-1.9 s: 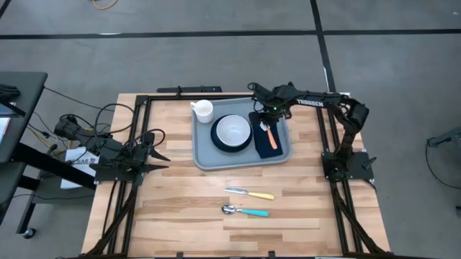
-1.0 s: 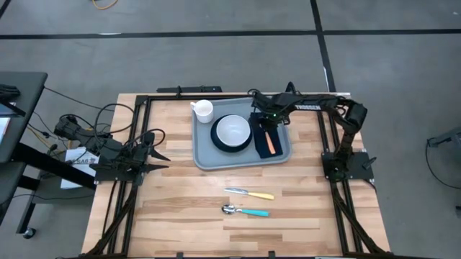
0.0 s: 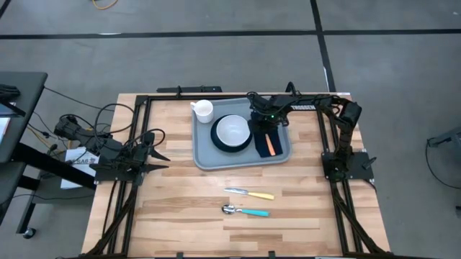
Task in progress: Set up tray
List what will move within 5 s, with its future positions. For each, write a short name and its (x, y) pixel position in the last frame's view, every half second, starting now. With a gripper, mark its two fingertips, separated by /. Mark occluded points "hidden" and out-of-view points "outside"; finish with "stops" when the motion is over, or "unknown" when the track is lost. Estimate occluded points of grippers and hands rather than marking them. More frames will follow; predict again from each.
robot's left gripper: (170, 161)/(169, 166) (170, 161)/(169, 166) (170, 161)/(169, 166) (171, 160)/(170, 165) (171, 160)/(170, 165) (171, 148)/(171, 154) stops
robot's right gripper: (262, 132)/(266, 131) (262, 131)/(266, 130) (269, 132)/(273, 130) (266, 159)/(268, 154) (258, 191)/(259, 186) (244, 195)/(245, 190) (230, 202)/(231, 196) (233, 204)/(234, 199) (232, 200)/(233, 195) stops

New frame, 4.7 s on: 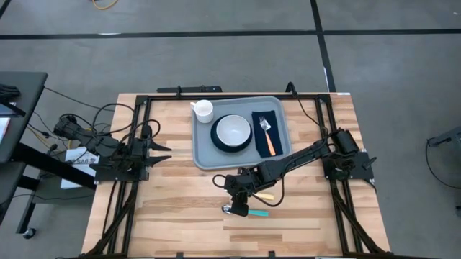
robot's right gripper: (232, 200)/(233, 195) (232, 200)/(233, 195) (232, 200)/(233, 195) (232, 200)/(233, 195) (237, 199)/(238, 194) (244, 196)/(245, 191) (247, 194)/(249, 190) (246, 198)/(247, 193) (243, 209)/(245, 205) (238, 210)/(240, 205) (235, 211)/(236, 206)

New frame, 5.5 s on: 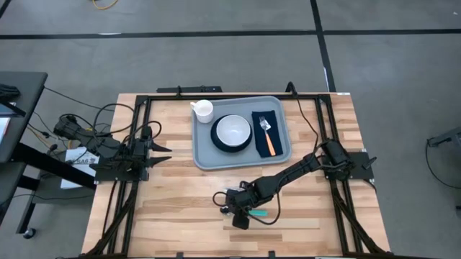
teal-handled spoon: (243, 211) (244, 210) (244, 210) (244, 209) (246, 208) (249, 204) (251, 196) (258, 180) (271, 146) (269, 125) (265, 130)
robot's right gripper: (235, 213)/(236, 208) (241, 213)/(242, 208) (241, 209)/(242, 206) (241, 208)/(241, 206) (242, 207)/(242, 206) (246, 205)/(246, 204) (245, 199)/(245, 199) (251, 183)/(251, 182) (264, 139)/(265, 139) (269, 116)/(270, 116) (265, 128)/(266, 128)

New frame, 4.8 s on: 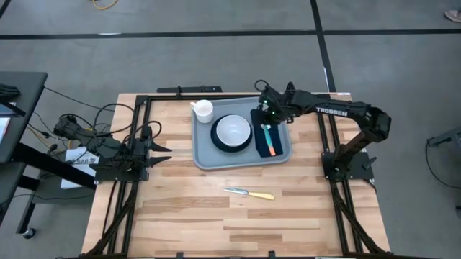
teal-handled spoon: (265, 127) (266, 133) (262, 136) stops
robot's right gripper: (262, 123)/(263, 123) (264, 130)/(265, 130) (260, 134)/(261, 134) (257, 135)/(258, 135) (257, 136)/(259, 136) (256, 136)/(259, 136) (256, 136)/(258, 136) (257, 135)/(259, 135) (256, 132)/(259, 131) (268, 141)/(270, 139) (268, 168)/(269, 165)

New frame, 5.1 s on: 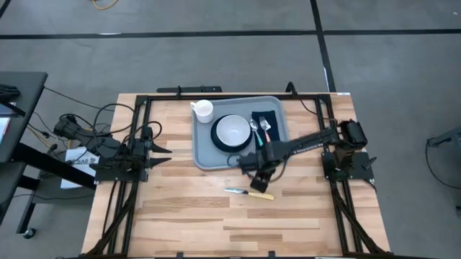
yellow-handled knife: (249, 193) (249, 193) (249, 193) (249, 193) (249, 193) (249, 193) (249, 193) (249, 193) (251, 194) (253, 195) (260, 194)
robot's right gripper: (264, 174)/(266, 171) (255, 194)/(256, 191) (252, 199)/(253, 196) (251, 197)/(252, 195) (249, 197)/(250, 194) (247, 198)/(248, 193) (250, 199)/(252, 189) (255, 199)/(256, 190) (256, 194)/(256, 193) (256, 195)/(256, 194) (264, 196)/(264, 195)

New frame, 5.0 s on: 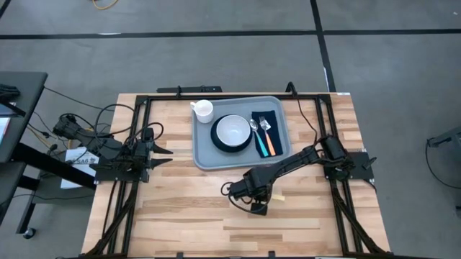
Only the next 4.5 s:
yellow-handled knife: (260, 194) (265, 194) (273, 176) (278, 146) (277, 132) (275, 132) (273, 135) stops
robot's left gripper: (173, 154)/(173, 159) (173, 154)/(173, 159) (173, 154)/(173, 159) (173, 154)/(173, 159) (173, 153)/(173, 159) (173, 154)/(173, 159) (173, 154)/(173, 159) (173, 153)/(173, 159) (175, 153)/(175, 159) (186, 157)/(186, 162)
robot's right gripper: (264, 196)/(264, 195) (267, 197)/(267, 196) (272, 180)/(273, 179) (277, 143)/(278, 142) (277, 134)/(279, 134) (275, 135)/(276, 135) (272, 138)/(275, 137) (271, 137)/(276, 136) (277, 121)/(281, 118) (272, 143)/(274, 137)

